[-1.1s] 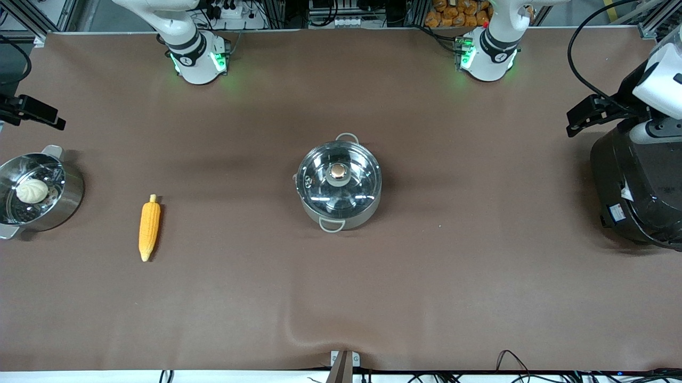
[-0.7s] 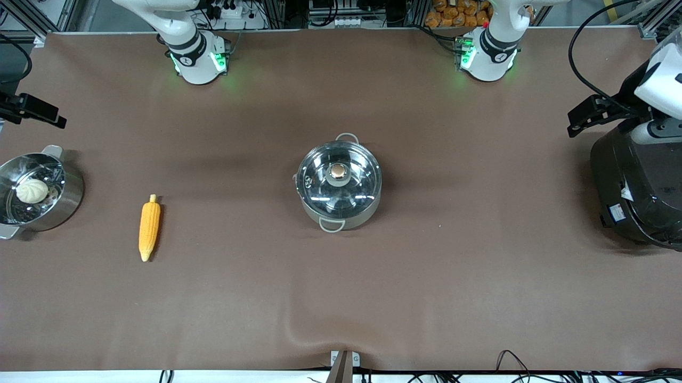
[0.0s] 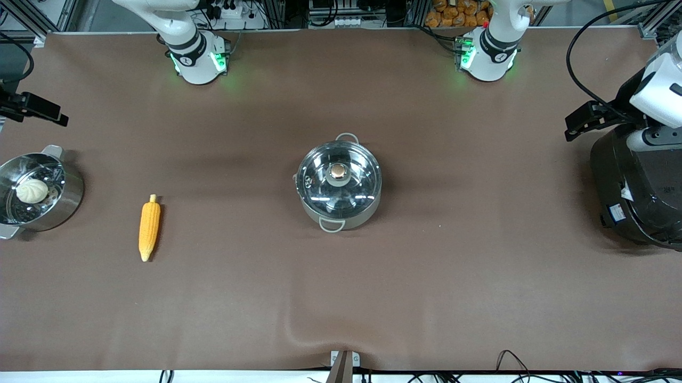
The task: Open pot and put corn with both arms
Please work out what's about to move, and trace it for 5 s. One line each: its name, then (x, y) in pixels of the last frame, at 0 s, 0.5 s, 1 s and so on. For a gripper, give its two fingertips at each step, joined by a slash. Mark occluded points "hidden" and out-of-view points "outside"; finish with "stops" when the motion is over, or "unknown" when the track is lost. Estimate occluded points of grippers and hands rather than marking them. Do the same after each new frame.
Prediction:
yellow corn cob: (149, 228) (149, 228) (149, 228) (149, 228) (149, 228) (149, 228) (149, 228) (149, 228) (149, 227) (149, 226) (172, 212)
glass pot lid with knob: (339, 178) (339, 178) (339, 178) (339, 178) (339, 178) (339, 178) (339, 178) (339, 178) (341, 177) (354, 169) (420, 178)
robot's left gripper: (568, 138)/(615, 135) (524, 159)/(567, 158) (414, 183)/(451, 173) (342, 188)/(373, 173) (327, 182)/(355, 166) (326, 181)/(353, 166) (327, 179)/(349, 167) (328, 176)/(346, 167) (330, 176)/(344, 168) (336, 161)/(352, 152) (426, 168)/(445, 161)
robot's right gripper: (26, 118)/(66, 122) (42, 126)/(80, 130) (62, 146)/(98, 149) (109, 189)/(139, 191) (136, 206)/(164, 207) (137, 212)/(165, 212) (138, 221)/(165, 219) (136, 223)/(162, 219) (142, 223)/(155, 220) (145, 221)/(156, 218) (153, 211)/(165, 208)

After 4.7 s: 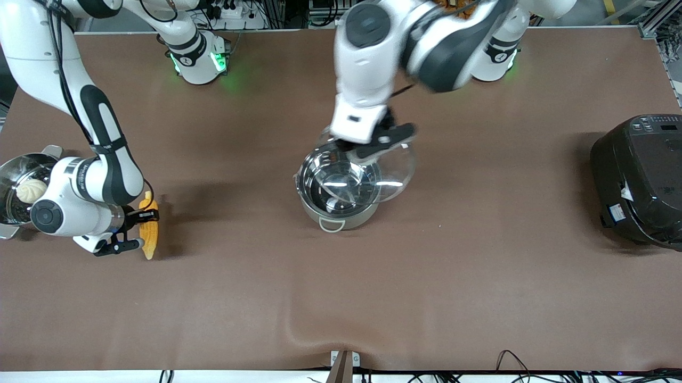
yellow corn cob: (149, 224) (182, 207) (229, 189) (306, 177) (332, 179) (336, 179) stops
glass pot lid with knob: (368, 166) (443, 184) (500, 199) (499, 206) stops
robot's left gripper: (353, 154)/(370, 146) (455, 178)/(475, 172) (496, 197)/(515, 192) (495, 203)/(512, 199) (493, 198)/(507, 195) (492, 199)/(506, 195) (498, 212)/(524, 205) (547, 216)/(581, 204) (572, 202)/(612, 191) (583, 168)/(627, 158) (574, 163)/(616, 155)
robot's right gripper: (144, 219)/(155, 217) (161, 205)/(173, 201) (220, 184)/(233, 179) (297, 171)/(309, 167) (323, 173)/(335, 169) (328, 176)/(340, 171) (331, 175)/(342, 171) (330, 176)/(344, 171) (318, 181)/(347, 172) (257, 188)/(292, 180) (154, 184)/(191, 179)

